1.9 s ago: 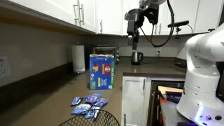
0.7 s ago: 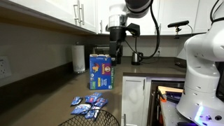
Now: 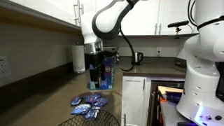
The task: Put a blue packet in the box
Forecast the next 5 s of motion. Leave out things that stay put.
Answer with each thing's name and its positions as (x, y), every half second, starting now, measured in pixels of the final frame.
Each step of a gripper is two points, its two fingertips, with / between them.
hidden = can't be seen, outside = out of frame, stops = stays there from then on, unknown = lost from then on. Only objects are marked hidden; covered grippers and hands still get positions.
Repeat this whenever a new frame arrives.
blue snack packet: (101, 103) (101, 103) (101, 104) (102, 101) (103, 93) (107, 77) (107, 61) (103, 47) (100, 39) (101, 41) (102, 46)
blue snack packet: (96, 96) (96, 96) (95, 98) (94, 98) stops
gripper: (104, 81)/(98, 88) (101, 91)/(96, 100) (101, 101)/(97, 110) (100, 106)/(98, 110) (100, 97)/(99, 98) (103, 82)/(103, 83) (107, 61)/(106, 61) (102, 41)/(101, 41) (97, 41)/(96, 42) (98, 43)/(97, 43) (101, 49)/(100, 50)

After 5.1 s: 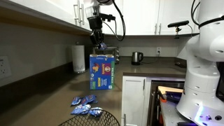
blue snack packet: (103, 46) (104, 46) (104, 46) (104, 47) (107, 51) (111, 56) (111, 57) (110, 57) (113, 51) (114, 44) (109, 43)
gripper: (101, 49)/(100, 50) (102, 49)/(101, 50) (102, 49)/(101, 49) (102, 49)/(101, 50) (106, 55)/(105, 56) (109, 59)/(108, 60) (109, 59)/(108, 60) (108, 59)/(107, 59) (110, 55)/(109, 55) (112, 47)/(111, 47) (106, 46)/(105, 47)

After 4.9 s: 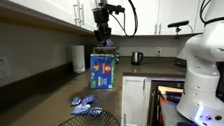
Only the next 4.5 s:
blue snack packet: (109, 43) (107, 44) (107, 44) (108, 44) (108, 45) (108, 46) (107, 48) (106, 49) hidden hidden
gripper: (106, 46)/(106, 47) (105, 47)/(104, 47) (105, 47)/(104, 48) (105, 47)/(105, 48) (106, 48)/(105, 48) (106, 48)/(105, 49) (105, 50)/(104, 50) (105, 50)/(102, 52) (106, 48)/(99, 51) (108, 47)/(99, 50)

